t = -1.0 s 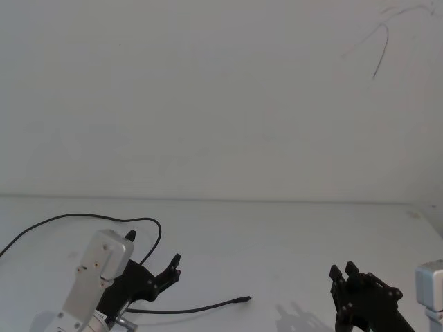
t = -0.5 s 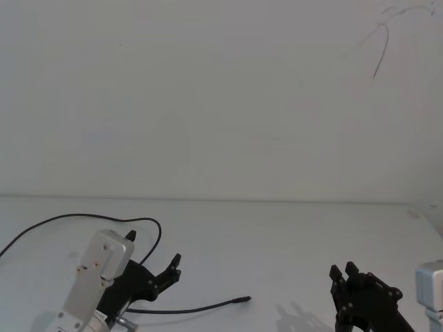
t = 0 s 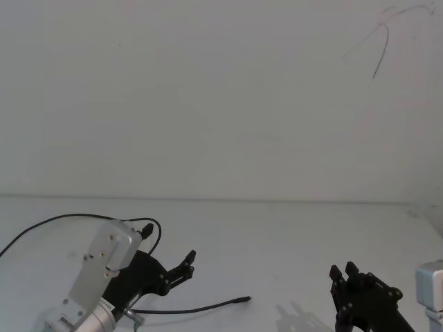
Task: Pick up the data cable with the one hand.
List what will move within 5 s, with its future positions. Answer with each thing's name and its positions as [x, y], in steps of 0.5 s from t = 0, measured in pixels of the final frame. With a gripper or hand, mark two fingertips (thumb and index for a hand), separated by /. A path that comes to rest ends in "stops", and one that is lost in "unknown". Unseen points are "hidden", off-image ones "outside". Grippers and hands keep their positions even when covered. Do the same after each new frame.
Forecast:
black data cable: [125, 264] [125, 264] [125, 264] [125, 264] [125, 264] [125, 264] [125, 264] [125, 264] [125, 264] [130, 265] [132, 272]
left gripper: [151, 225]/[194, 252] [173, 227]/[210, 259] [188, 243]/[215, 281] [189, 270]/[206, 311] [180, 293]/[192, 331] [178, 287]/[191, 331] [177, 288]/[190, 331] [179, 297]/[187, 325] [180, 306]/[183, 319] [188, 307]/[189, 314] [186, 313]/[185, 321]

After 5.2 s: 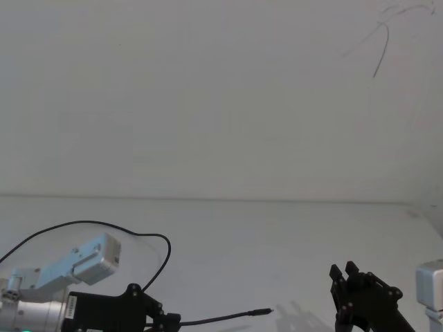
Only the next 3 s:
left gripper: [181, 319]/[180, 326] [172, 328]/[171, 331] [169, 330]/[169, 331] stops
right robot hand: [341, 331]/[334, 266] [327, 318]/[331, 243] [307, 316]/[318, 236] [286, 317]/[302, 234] [268, 318]/[290, 234] [268, 322]/[290, 239] [269, 322]/[291, 239]

